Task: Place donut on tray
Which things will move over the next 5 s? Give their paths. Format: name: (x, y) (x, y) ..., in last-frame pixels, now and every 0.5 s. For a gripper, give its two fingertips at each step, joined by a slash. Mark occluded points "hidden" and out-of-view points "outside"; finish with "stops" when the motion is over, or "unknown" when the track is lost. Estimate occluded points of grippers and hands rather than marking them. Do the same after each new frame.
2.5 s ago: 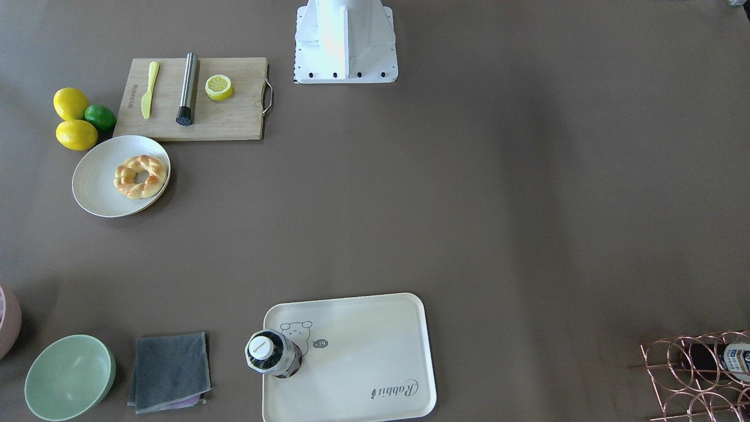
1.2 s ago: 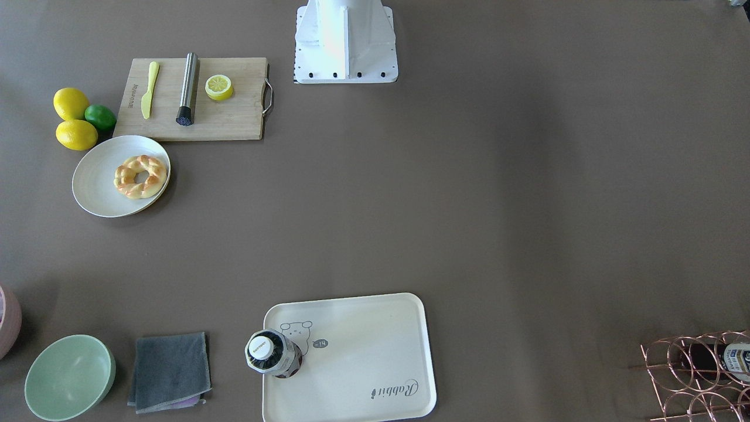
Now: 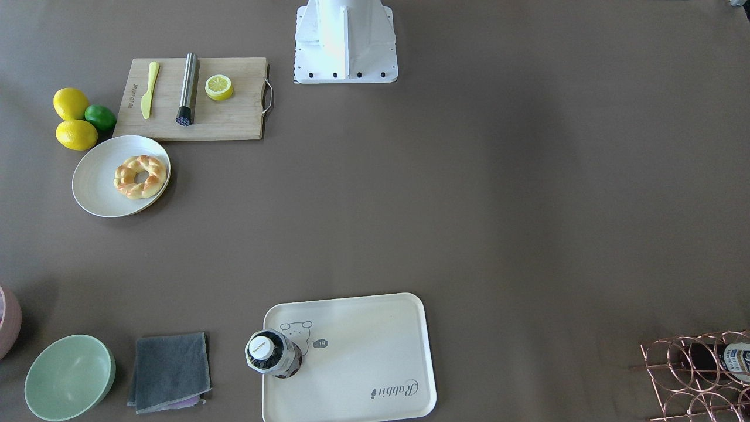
white plate: (121, 176) (121, 176) (121, 176) (121, 176) (121, 176) (121, 176) (135, 183) (158, 193) (181, 204) (292, 203) (383, 180)
golden twisted donut: (139, 176) (139, 176) (139, 176) (139, 176) (139, 176) (139, 176) (154, 183) (177, 194) (200, 205) (308, 204) (394, 183)
robot's left gripper: outside outside outside outside outside outside outside outside outside outside/(739, 162) (728, 166)/(690, 155)
robot's right gripper: outside outside (14, 201)/outside (75, 191)/(39, 192) (81, 181)/(55, 183) (85, 179)/(67, 180) (85, 179)/(75, 180) (97, 185)/(96, 186) (139, 204)/(138, 204) (241, 202)/(239, 202) (371, 153)/(370, 153)

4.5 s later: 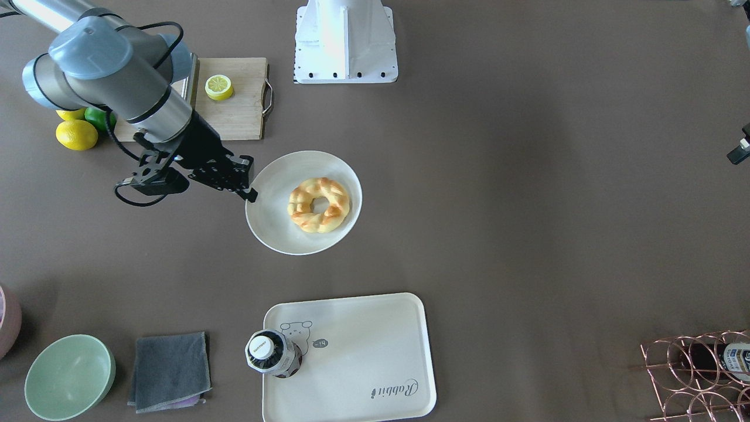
white plate: (304, 203) (392, 177) (480, 152) (541, 136) (546, 141) (551, 145) (557, 144) (560, 141) (560, 144) (556, 158) (552, 172)
golden twisted donut: (319, 204) (403, 181) (487, 158) (545, 144) (550, 149) (556, 153) (562, 153) (565, 151) (564, 152) (554, 165) (544, 178)
robot's left gripper: outside/(734, 161) (724, 166)/(686, 155) (667, 163)/(633, 150) (651, 160)/(619, 147) (649, 150)/(621, 137) (636, 148)/(614, 137) (625, 146)/(604, 136) (609, 146)/(595, 139) (600, 145)/(598, 144) (601, 148)/(598, 147) (597, 159)/(595, 159)
robot's right gripper: (254, 199)/(252, 199) (379, 148)/(377, 147) (448, 122)/(446, 122) (493, 115)/(492, 115) (492, 120)/(491, 120) (503, 123)/(501, 122) (510, 122)/(508, 122) (511, 121)/(509, 121) (512, 119)/(510, 119) (523, 117)/(505, 114) (530, 112)/(480, 106)

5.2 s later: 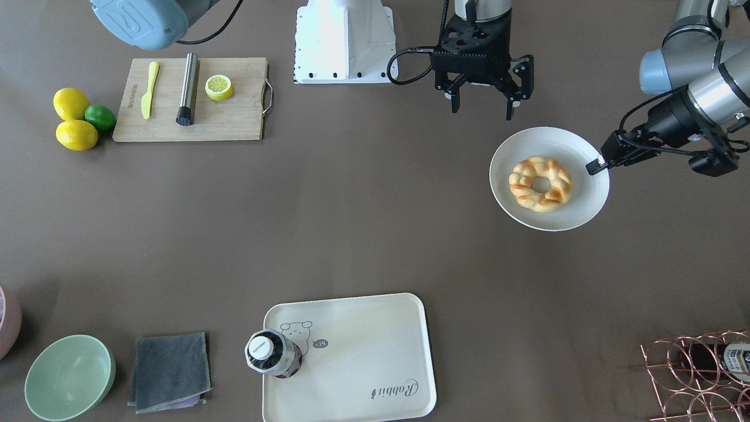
white plate: (550, 178) (493, 247) (436, 316) (406, 339) (380, 354) (365, 363) stops
golden twisted donut: (540, 184) (487, 255) (434, 326) (406, 349) (381, 364) (368, 372) stops
robot's left gripper: (590, 172)/(588, 172) (543, 215)/(542, 216) (461, 272)/(459, 273) (419, 319)/(418, 321) (387, 317)/(386, 319) (402, 302)/(393, 314) (465, 263)/(441, 280) (592, 225)/(558, 233) (745, 199)/(697, 197) outside outside
robot's right gripper: (506, 118)/(456, 111) (386, 175)/(337, 167) (252, 229)/(199, 228) (116, 242)/(60, 251) (14, 234)/outside outside outside outside outside stops

